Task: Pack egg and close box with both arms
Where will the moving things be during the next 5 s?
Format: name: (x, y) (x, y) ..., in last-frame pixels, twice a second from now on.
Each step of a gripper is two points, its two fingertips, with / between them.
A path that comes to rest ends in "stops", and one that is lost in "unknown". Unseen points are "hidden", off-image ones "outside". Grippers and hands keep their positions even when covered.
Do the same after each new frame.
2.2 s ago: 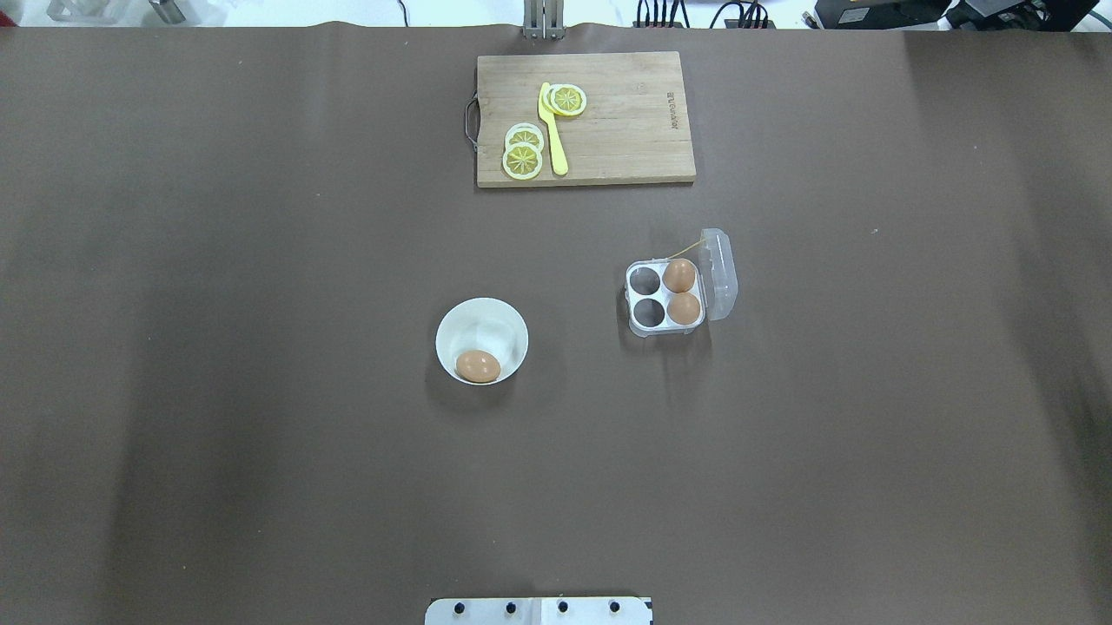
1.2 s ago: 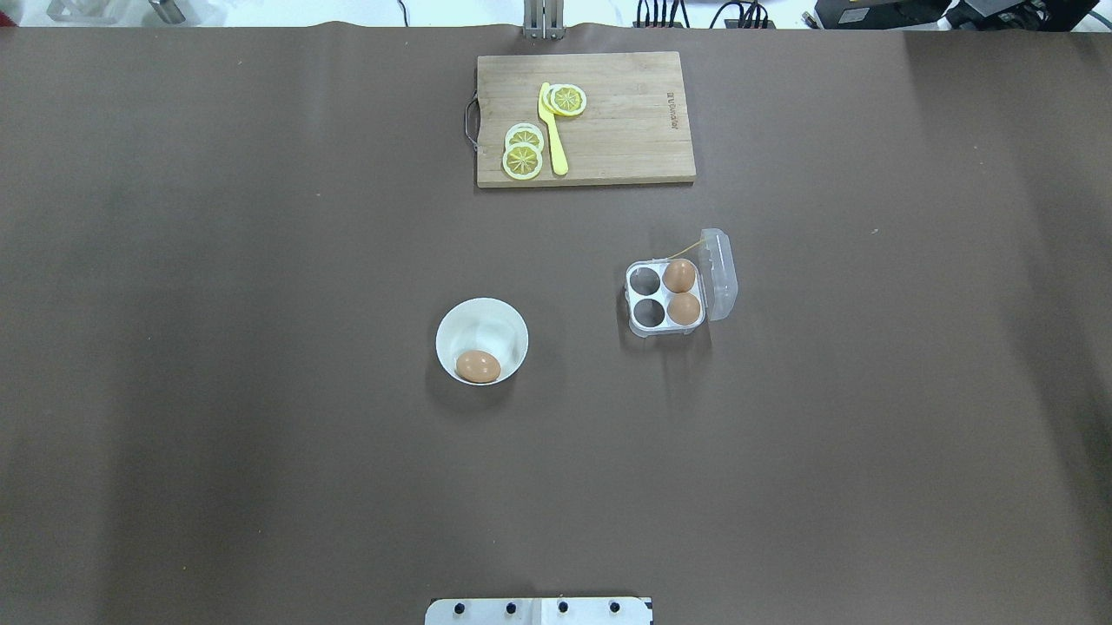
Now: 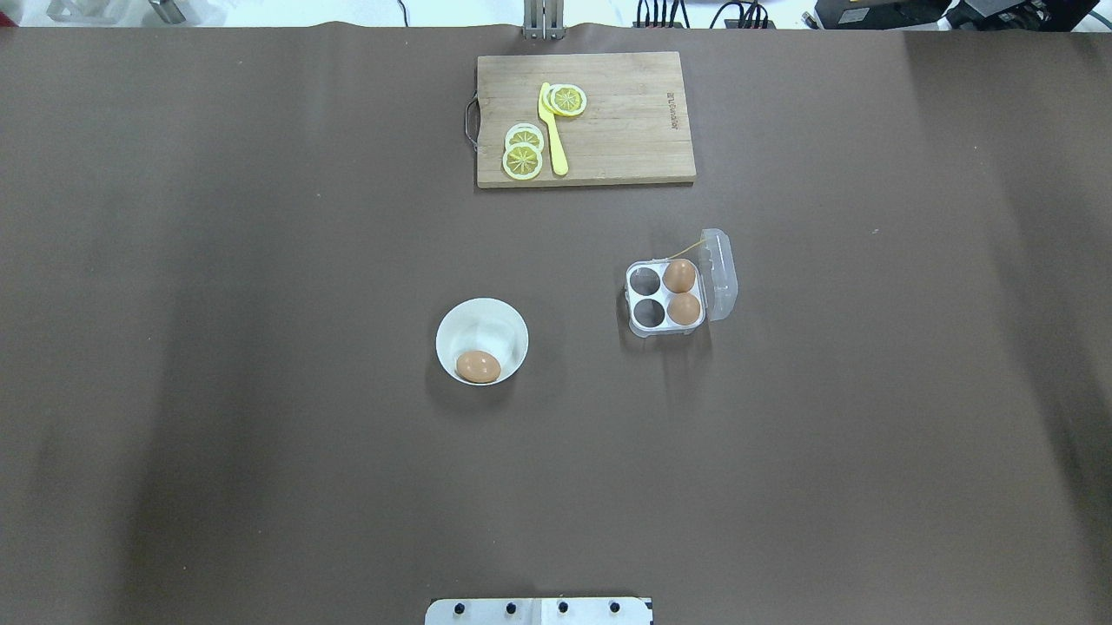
brown egg: (478, 366) (478, 366) (478, 366) (478, 366) (478, 366) (478, 366) (480, 367) (485, 368) (486, 362) (491, 340) (530, 296)
robot's left gripper: outside (21, 273)/(82, 247) (241, 280)/(303, 244) (399, 313)/(459, 277) (449, 352)/(499, 317) (458, 364)/(501, 333) (463, 368)/(504, 337) (465, 378)/(506, 349) (470, 379)/(503, 355) (473, 353)/(506, 328) (512, 310)/(548, 286)
robot's right gripper: outside outside (1098, 306)/outside (1072, 308)/outside (1060, 307)/outside stops

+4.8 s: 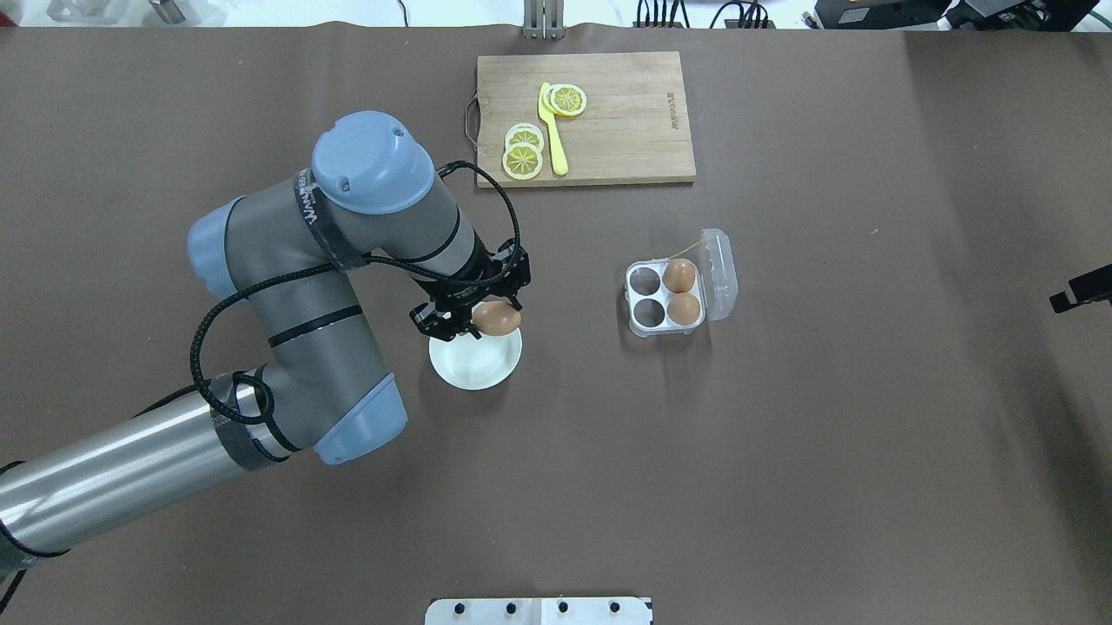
brown egg: (495, 318) (562, 273) (588, 238) (631, 220) (610, 209) (615, 223) (630, 241) (640, 269) (651, 283) (658, 291) (651, 307)
robot's left gripper: (484, 328)/(519, 303) (548, 283)/(587, 263) (579, 230)/(620, 230) (611, 216)/(648, 232) (596, 208)/(631, 232) (604, 212)/(636, 239) (614, 232)/(644, 259) (628, 261)/(657, 289) (637, 272)/(665, 301) (650, 272)/(677, 300) (643, 270)/(678, 307)

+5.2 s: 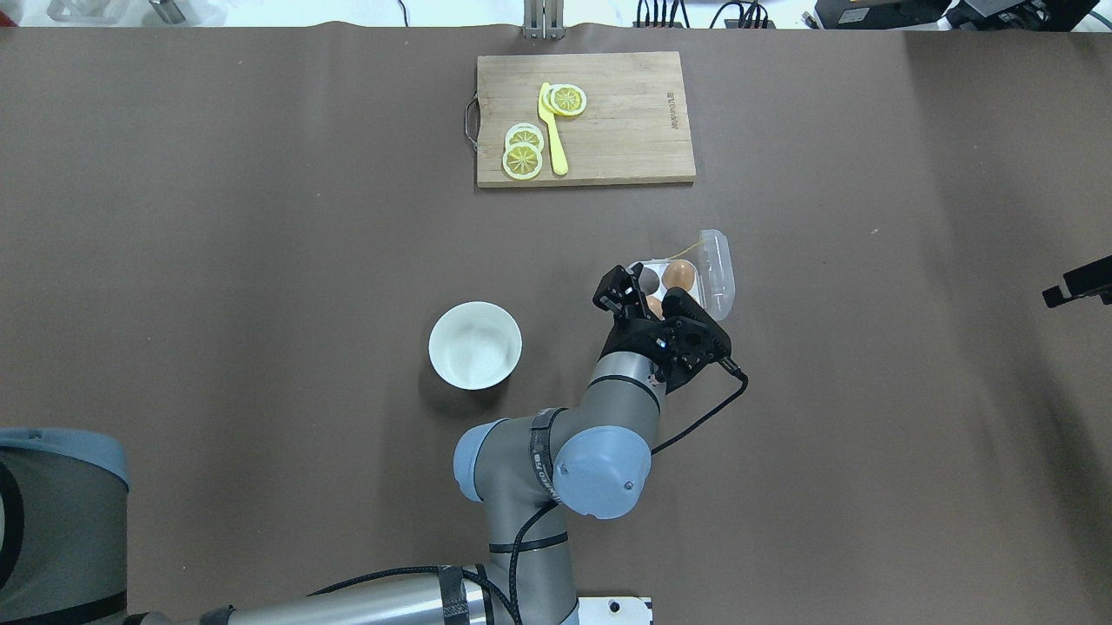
robot's left gripper: (642, 269)/(680, 309) (661, 246)/(710, 287) (577, 210)/(631, 234) (378, 174)/(434, 190) (153, 139)/(212, 141) outside/(61, 151) outside/(37, 156) outside/(36, 156) outside/(5, 167) outside outside
robot's right gripper: (1044, 300)/(1097, 298) (1040, 294)/(1093, 291) (1030, 276)/(1082, 272) (1006, 247)/(1061, 244) (922, 250)/(961, 250) (803, 263)/(805, 263) (685, 272)/(685, 272) (736, 204)/(736, 204) (921, 179)/(921, 179) outside outside

